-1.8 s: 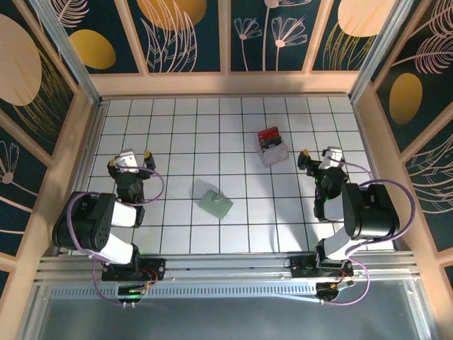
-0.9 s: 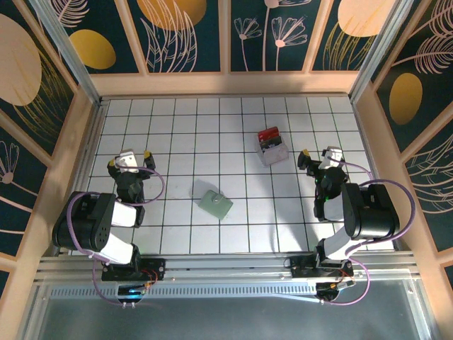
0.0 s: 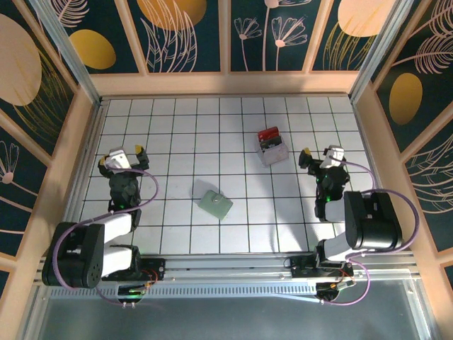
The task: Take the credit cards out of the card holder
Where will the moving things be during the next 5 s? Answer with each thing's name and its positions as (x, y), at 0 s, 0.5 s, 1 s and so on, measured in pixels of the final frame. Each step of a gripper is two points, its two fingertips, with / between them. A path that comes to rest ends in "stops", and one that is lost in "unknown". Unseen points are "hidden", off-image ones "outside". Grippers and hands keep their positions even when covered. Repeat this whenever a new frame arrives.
clear stand with cards: (273, 147) (273, 147) (273, 147) (273, 147) (273, 147) (258, 151) (245, 155) (236, 156) (228, 156) (227, 154) (227, 152)
robot's left gripper: (108, 155)/(135, 147) (110, 141)/(133, 130) (162, 132)/(182, 123) (190, 138)/(212, 134) (190, 141)/(211, 136) (187, 143)/(209, 138) (184, 147)/(206, 142) (183, 155)/(205, 150) (184, 154)/(206, 149) (185, 146)/(207, 141) (180, 143)/(202, 138)
robot's right gripper: (308, 149)/(332, 153) (317, 129)/(341, 137) (308, 131)/(325, 141) (291, 132)/(303, 140) (272, 134)/(283, 142) (255, 140)/(266, 148) (246, 145)/(258, 154) (236, 143)/(247, 152) (228, 143)/(239, 152) (230, 139)/(240, 148) (239, 135)/(253, 144)

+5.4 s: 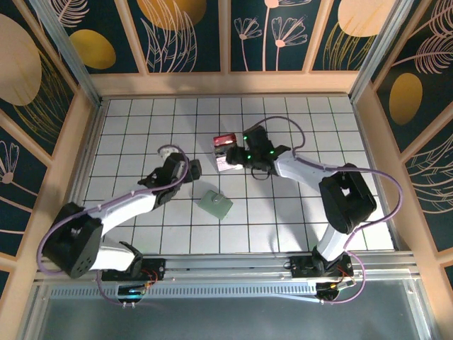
green card holder wallet: (216, 205) (216, 205) (218, 204) (225, 201) (226, 200) (225, 200) (222, 200) (217, 199) (213, 198) (214, 183) (218, 169)
robot's left gripper: (170, 168)/(194, 163) (176, 203)/(200, 202) (183, 211)/(199, 212) (197, 195)/(211, 198) (197, 189)/(211, 190) (195, 193)/(210, 192) (196, 192)/(209, 190) (200, 194)/(212, 190) (204, 188)/(207, 187) (206, 176)/(206, 176) (215, 154)/(215, 154)
robot's right gripper: (230, 157)/(245, 160) (217, 186)/(229, 185) (216, 193)/(227, 192) (228, 192)/(237, 193) (224, 195)/(237, 195) (224, 197)/(236, 196) (221, 197)/(230, 198) (217, 197)/(225, 199) (216, 198)/(223, 200) (220, 181)/(229, 184) (226, 159)/(236, 160)

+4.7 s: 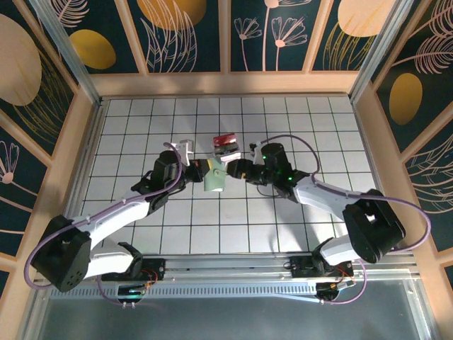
green card holder wallet: (214, 175) (220, 166) (226, 156) (230, 147) (229, 146) (227, 144) (221, 139) (218, 137) (217, 138) (217, 140) (219, 141)
robot's left gripper: (208, 162)/(208, 162) (217, 150)/(217, 150) (211, 145)/(220, 148) (210, 146)/(220, 151) (221, 150)/(224, 152) (221, 151)/(222, 152) (214, 145)/(215, 145) stops
robot's right gripper: (226, 169)/(237, 172) (224, 157)/(231, 157) (227, 154)/(228, 153) (235, 139)/(236, 139) (232, 139)/(233, 138) (232, 134)/(239, 133) (226, 141)/(235, 142) (219, 136)/(230, 138) (216, 134)/(228, 136) (219, 136)/(224, 137) (225, 139)/(225, 139)

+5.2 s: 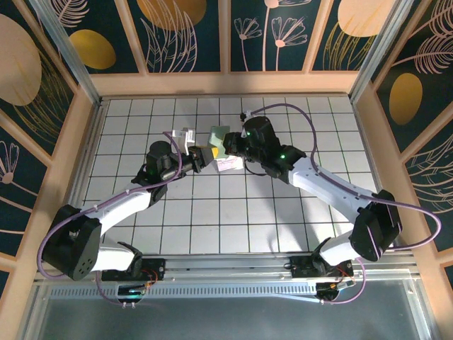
robot's right gripper: (226, 139)/(226, 139) (239, 139)/(242, 140) (243, 132)/(259, 134) (226, 136)/(240, 136) (219, 137)/(234, 134) (231, 137)/(242, 135) (236, 142)/(243, 138) (236, 149)/(239, 144) (237, 149)/(240, 145) (238, 150)/(241, 144) (235, 151)/(237, 145)

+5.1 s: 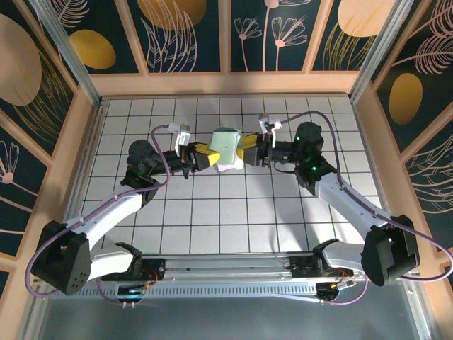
green card holder wallet: (225, 146) (223, 146) (224, 142) (226, 138) (228, 138) (229, 138) (229, 137) (228, 135) (227, 132) (230, 133) (231, 134)
robot's left gripper: (219, 152)/(219, 154) (220, 146)/(222, 152) (221, 141)/(227, 151) (222, 143)/(230, 150) (222, 143)/(230, 148) (222, 144)/(231, 149) (224, 145)/(230, 148) (225, 146)/(229, 148) (226, 146)/(229, 147) (224, 142)/(231, 146) (227, 140)/(230, 141)
robot's right gripper: (235, 151)/(236, 145) (233, 149)/(233, 148) (235, 146)/(235, 146) (236, 143)/(237, 143) (236, 143)/(237, 142) (238, 143)/(239, 143) (238, 141)/(239, 141) (234, 140)/(238, 139) (233, 137)/(238, 137) (237, 140)/(239, 139) (242, 138)/(244, 138)

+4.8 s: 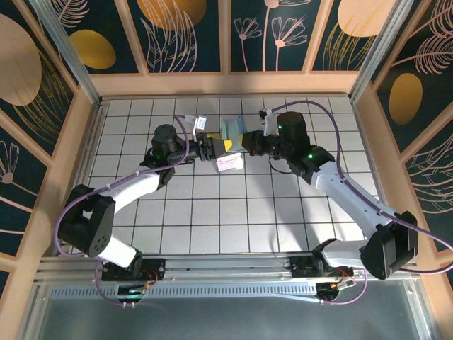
robot's right gripper: (241, 138)/(242, 138) (236, 136)/(241, 135) (232, 134)/(239, 133) (228, 135)/(243, 134) (224, 136)/(241, 134) (228, 135)/(238, 134) (230, 133)/(234, 133) (231, 133)/(236, 132) stops

